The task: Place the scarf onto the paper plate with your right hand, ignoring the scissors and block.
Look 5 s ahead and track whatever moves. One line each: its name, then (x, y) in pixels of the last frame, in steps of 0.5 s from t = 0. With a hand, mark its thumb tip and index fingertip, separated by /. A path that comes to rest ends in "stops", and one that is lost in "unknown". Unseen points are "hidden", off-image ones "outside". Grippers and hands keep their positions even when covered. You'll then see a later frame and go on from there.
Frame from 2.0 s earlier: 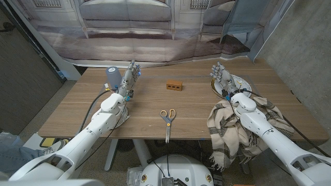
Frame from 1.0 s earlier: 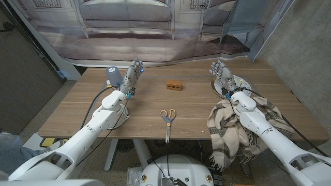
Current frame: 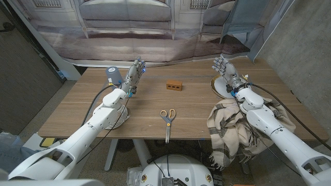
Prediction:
left robot hand: (136, 64)/(139, 57) (136, 64)/(140, 57) (136, 64)/(140, 57) (137, 64)/(140, 57) (137, 63)/(141, 56) (139, 63)/(143, 56) (140, 63)/(144, 55) (141, 63)/(145, 55) (142, 63)/(147, 55) stops
right robot hand: (225, 63)/(221, 55) (226, 61)/(222, 53) (227, 59)/(223, 51) (229, 57)/(224, 50) (230, 58)/(225, 50) (231, 59)/(227, 51) (231, 61)/(227, 54) (231, 64)/(228, 57) (233, 67)/(230, 60) (235, 68)/(231, 62) (240, 69)/(236, 64)

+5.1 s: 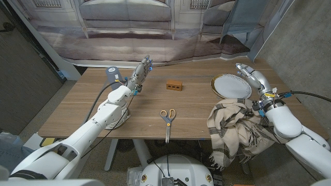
right robot hand: (241, 70)/(236, 64) (243, 71)/(239, 65) (240, 71)/(241, 67) (237, 74)/(239, 70) (235, 78)/(237, 73) (234, 81)/(237, 75) (233, 85)/(237, 78) (231, 89)/(237, 80) (229, 91)/(236, 83) (227, 94)/(236, 84) (225, 97)/(236, 85)

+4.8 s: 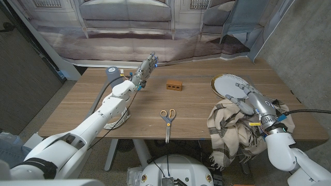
right robot hand: (226, 96)/(236, 84) (224, 98)/(235, 86) (223, 101)/(234, 87) (222, 104)/(234, 88) (222, 106)/(234, 91) (223, 109)/(236, 94) (225, 113)/(238, 99) (227, 115)/(239, 102) (229, 117)/(239, 103) stops

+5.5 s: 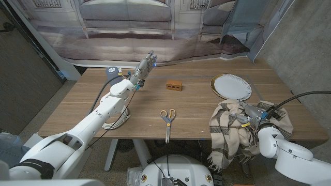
right robot hand: (233, 115)/(239, 104) (234, 115)/(240, 105) (235, 114)/(241, 106) (238, 113)/(241, 106) (239, 113)/(241, 106) (241, 112)/(241, 106) (242, 112)/(241, 105) (244, 111)/(243, 104) (247, 108)/(245, 101) (250, 105)/(247, 98) (253, 101)/(249, 94)

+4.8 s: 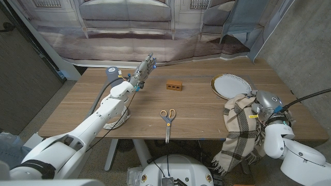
beige plaid scarf: (248, 128) (249, 126) (250, 123) (251, 120) (251, 117) (250, 114) (250, 111) (251, 109) (251, 105) (251, 102) (250, 99)
right robot hand: (252, 103)/(249, 96) (255, 98)/(251, 90) (258, 92)/(253, 85) (261, 87)/(256, 79) (262, 81)/(257, 73) (262, 77)/(256, 69) (262, 73)/(255, 65) (262, 67)/(255, 61) (262, 62)/(256, 56) (261, 57)/(255, 51) (260, 54)/(254, 48)

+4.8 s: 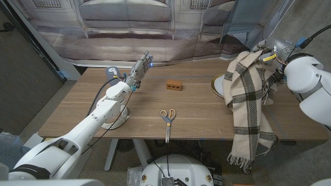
beige plaid scarf: (250, 100) (250, 98) (250, 95) (248, 94) (247, 93) (245, 92) (244, 92) (243, 93) (243, 93) stops
right robot hand: (260, 55)/(254, 49) (260, 52)/(254, 47) (259, 50)/(253, 44) (257, 48)/(250, 43) (254, 48)/(248, 42) (252, 48)/(246, 43) (250, 49)/(245, 44) (249, 51)/(244, 47) (247, 53)/(243, 49) (246, 54)/(242, 51) (245, 56)/(241, 52)

